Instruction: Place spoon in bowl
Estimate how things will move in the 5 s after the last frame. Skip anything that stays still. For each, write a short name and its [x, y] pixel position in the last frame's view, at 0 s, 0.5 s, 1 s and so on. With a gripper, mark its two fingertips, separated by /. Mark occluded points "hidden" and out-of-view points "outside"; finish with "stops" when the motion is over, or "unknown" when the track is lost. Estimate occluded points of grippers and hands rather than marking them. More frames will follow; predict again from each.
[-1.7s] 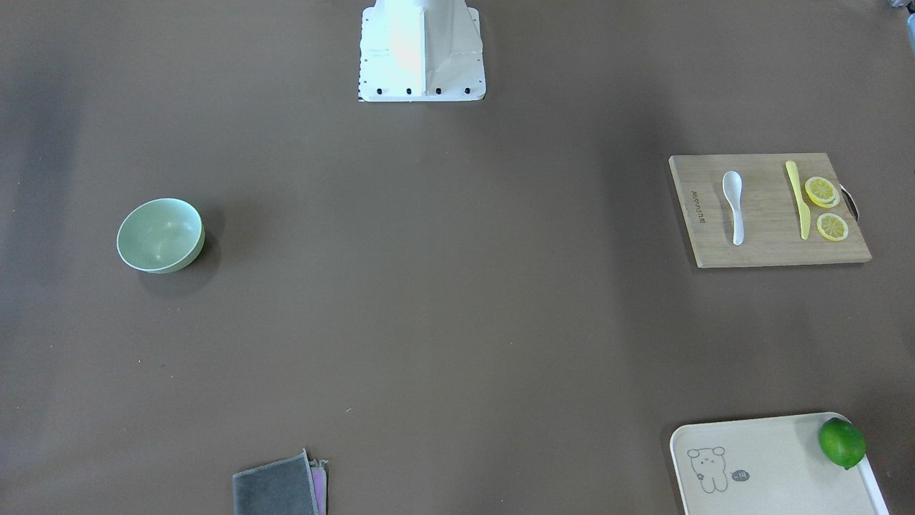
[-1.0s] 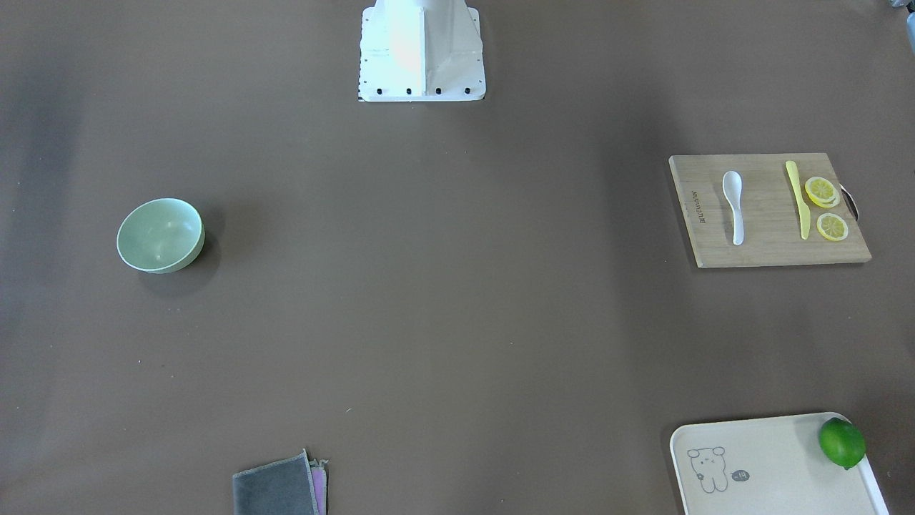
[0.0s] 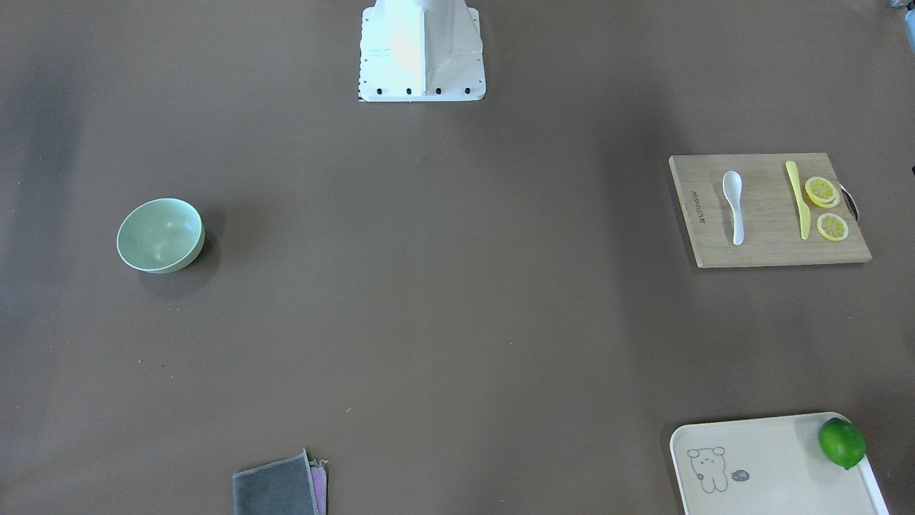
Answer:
pale green bowl: [160, 236] [160, 236] [160, 236] [160, 236] [160, 236] [160, 236] [160, 236] [160, 236] [191, 230] [231, 223] [271, 215]
robot's left gripper: outside outside outside outside/[913, 173] outside/[910, 174] outside/[901, 178] outside/[900, 178] outside/[900, 178] outside/[897, 180] [909, 193]/[858, 191] [837, 205]/[792, 200]
robot's right gripper: outside outside outside outside [57, 215]/[4, 222] [122, 227]/[71, 231] [143, 241]/[95, 242] [145, 243]/[105, 243] [142, 243]/[120, 243] [148, 235]/[145, 235] [225, 221]/[223, 221]

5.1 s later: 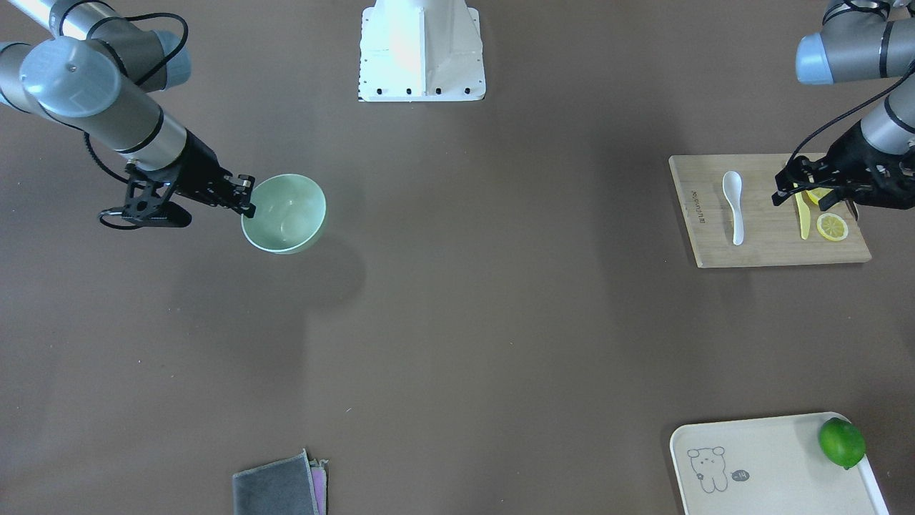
pale green bowl: [283, 213] [346, 193] [367, 185] [383, 179] [393, 178] [392, 183] stops
white ceramic spoon: [735, 203] [735, 203] [733, 203] [732, 203] [722, 201] [700, 197] [620, 191] [517, 188] [428, 190] [401, 196] [398, 202]
robot's left gripper: [819, 207]/[775, 203] [773, 217]/[734, 212] [755, 227]/[719, 221] [743, 228]/[717, 224] [729, 227]/[725, 226] [708, 220]/[704, 220] [626, 221]/[622, 220] [507, 207]/[502, 207] [427, 208]/[423, 208] [410, 207]/[398, 206] [437, 208]/[387, 204]
robot's right gripper: [252, 214]/[250, 214] [316, 194]/[314, 194] [340, 183]/[338, 183] [357, 179]/[355, 179] [364, 178]/[355, 178] [376, 173]/[338, 176] [328, 170]/[280, 171] [237, 188]/[186, 191] [166, 196]/[113, 201] [140, 193]/[85, 198] [134, 193]/[79, 198]

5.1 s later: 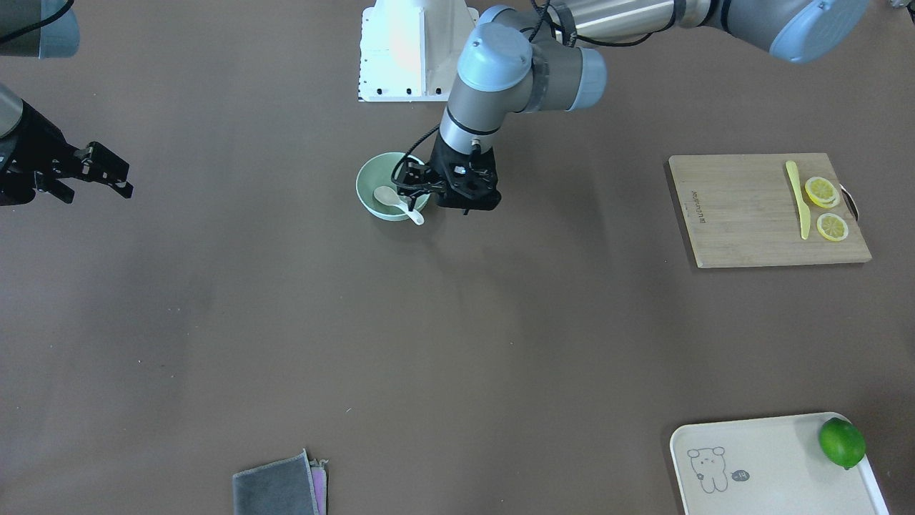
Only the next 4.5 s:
robot's left gripper: [461, 214]/[412, 210] [603, 229]/[549, 223] [789, 223]/[729, 209] [904, 184]/[846, 168] outside/[872, 149] outside/[898, 148] outside/[904, 148] stops
robot's right gripper: [129, 194]/[74, 199] [107, 197]/[50, 203] [82, 203]/[23, 210] [51, 209]/outside outside outside outside stops

